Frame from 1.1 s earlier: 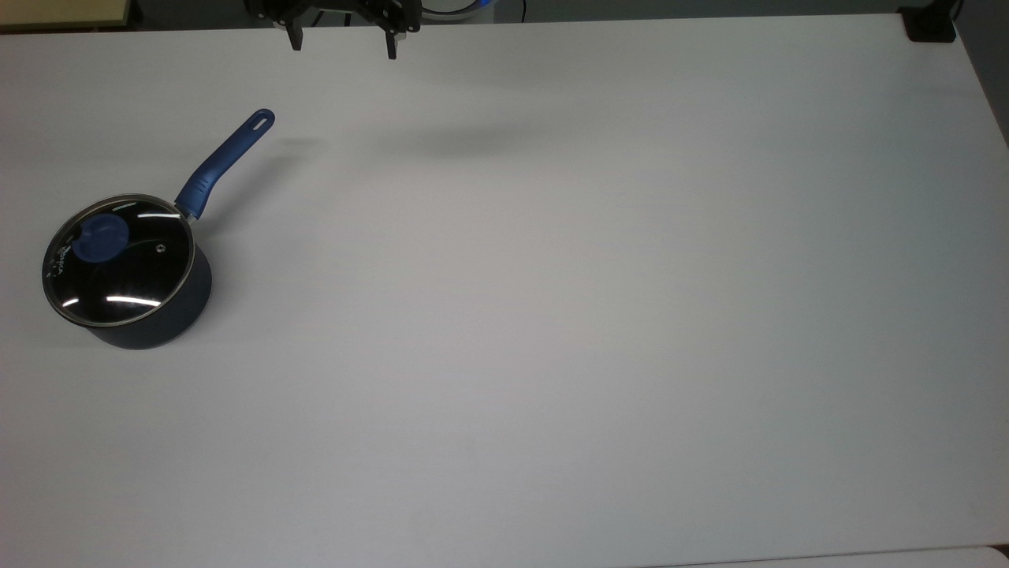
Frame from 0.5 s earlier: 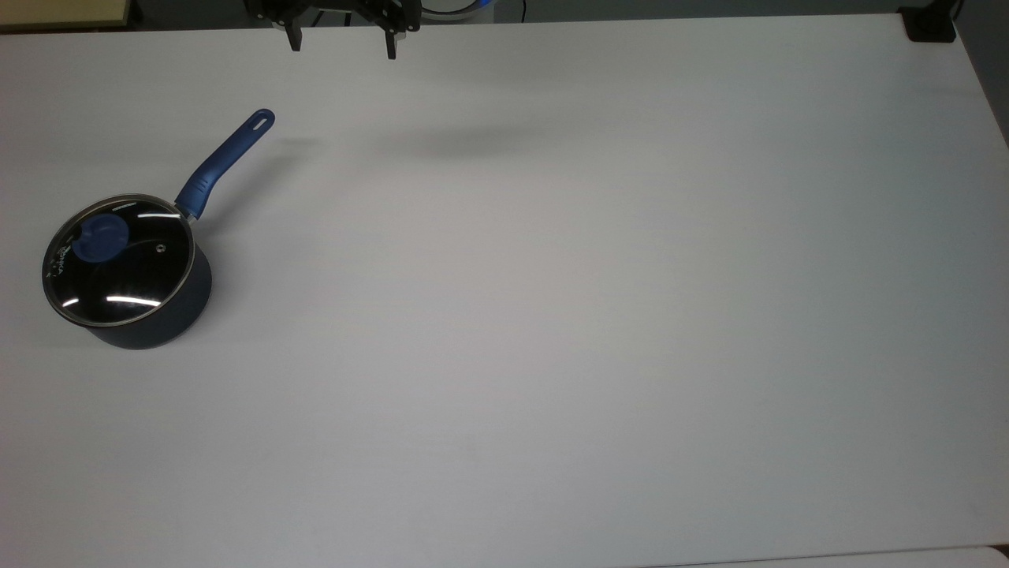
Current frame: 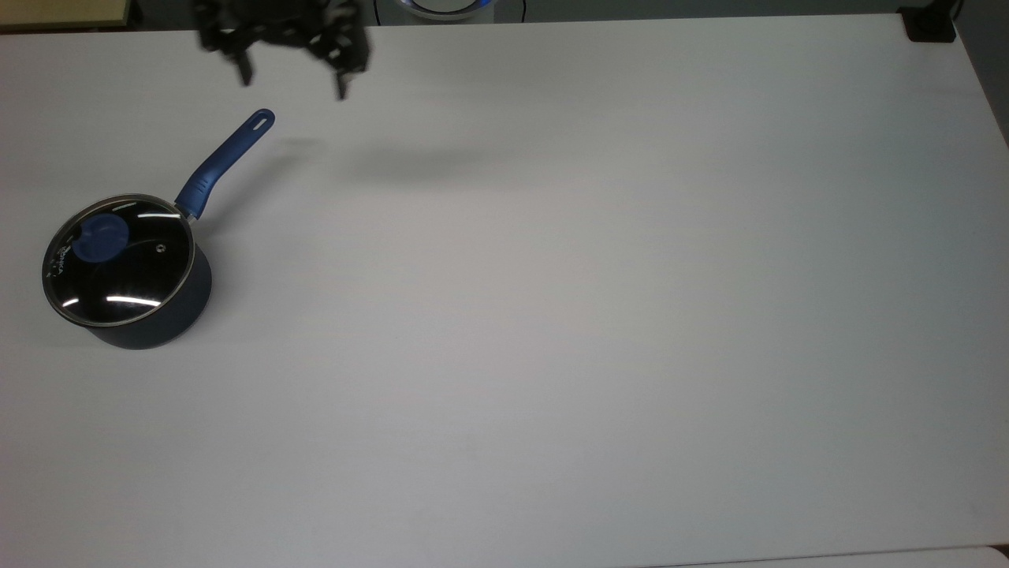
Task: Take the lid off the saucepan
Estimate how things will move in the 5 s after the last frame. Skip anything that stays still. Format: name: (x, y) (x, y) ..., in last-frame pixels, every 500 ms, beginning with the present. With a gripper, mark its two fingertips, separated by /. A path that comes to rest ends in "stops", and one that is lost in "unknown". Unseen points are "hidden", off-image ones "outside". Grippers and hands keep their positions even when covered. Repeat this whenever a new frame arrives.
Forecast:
glass lid with blue knob: (117, 259) (117, 259) (117, 259) (117, 259) (117, 259) (120, 262) (120, 262) (120, 261) (167, 258) (372, 253) (481, 232)
gripper: (249, 83)/(335, 96) (123, 131)/(204, 149) (57, 187)/(132, 206) (67, 226)/(139, 243) (79, 247)/(135, 260) (82, 249)/(133, 261) (88, 243)/(150, 253) (94, 245)/(139, 253) (119, 250)/(168, 255) (360, 228)/(406, 227) (462, 223)/(503, 223)

